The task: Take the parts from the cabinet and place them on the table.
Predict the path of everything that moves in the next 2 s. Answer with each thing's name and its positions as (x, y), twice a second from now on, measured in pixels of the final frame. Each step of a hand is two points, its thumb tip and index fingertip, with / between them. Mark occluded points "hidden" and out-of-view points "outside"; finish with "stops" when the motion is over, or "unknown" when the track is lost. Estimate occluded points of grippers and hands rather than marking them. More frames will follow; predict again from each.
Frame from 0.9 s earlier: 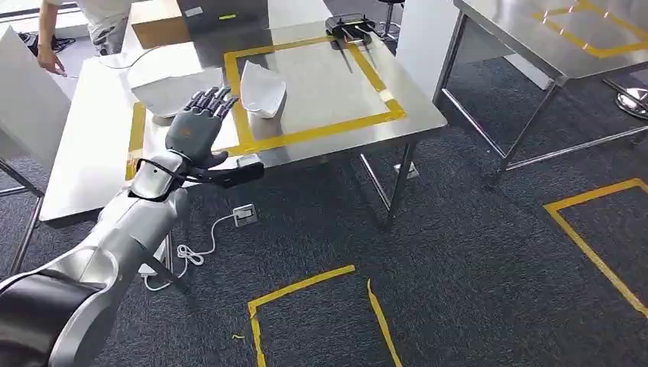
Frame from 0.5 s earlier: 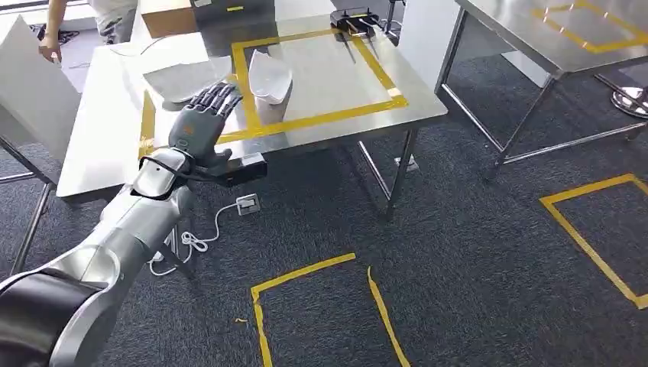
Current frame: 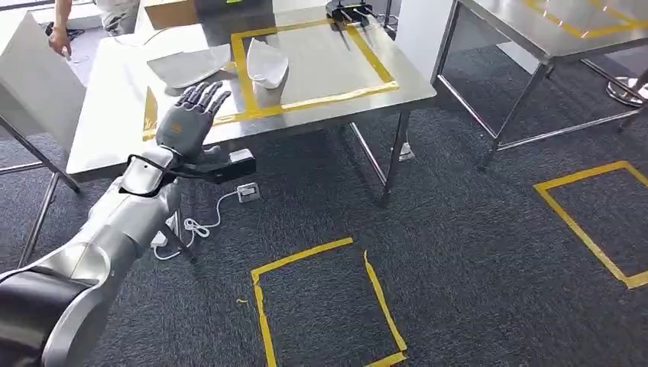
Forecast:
left robot hand: (218, 149)/(229, 92) (215, 148)/(216, 89) (216, 150)/(223, 93) (223, 166)/(230, 111) (218, 229)/(218, 187)
human hand: (70, 53)/(66, 59) (109, 31)/(104, 39) (114, 28)/(109, 34) outside outside

